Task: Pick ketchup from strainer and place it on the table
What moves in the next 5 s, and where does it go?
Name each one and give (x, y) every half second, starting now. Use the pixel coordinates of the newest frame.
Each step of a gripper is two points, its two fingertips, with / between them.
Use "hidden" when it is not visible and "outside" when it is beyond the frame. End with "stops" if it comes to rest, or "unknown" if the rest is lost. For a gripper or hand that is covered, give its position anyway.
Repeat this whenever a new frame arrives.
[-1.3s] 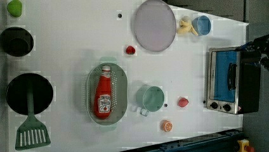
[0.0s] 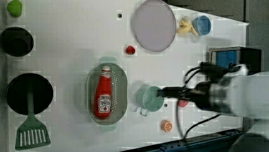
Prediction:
red ketchup bottle: (103, 94) (103, 94) (103, 94) (103, 94) (104, 94) (105, 93) (110, 94) (123, 91) (163, 57) (202, 46) (216, 54)
robot gripper: (158, 93)/(171, 94) (128, 99)/(141, 101) (103, 103)/(117, 106) (97, 103)/(113, 105) (95, 101)/(111, 102) (95, 99)/(111, 100) (100, 100)/(117, 102) (111, 98)/(129, 100) (151, 61)/(169, 67) (191, 48)/(208, 54) (207, 54)/(222, 60)

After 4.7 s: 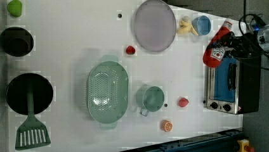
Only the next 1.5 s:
red ketchup bottle: (217, 46) (211, 59) (190, 67) (181, 66)
robot gripper: (208, 47)/(223, 52) (202, 59)/(217, 65) (182, 68)/(196, 72) (173, 68)/(186, 73)

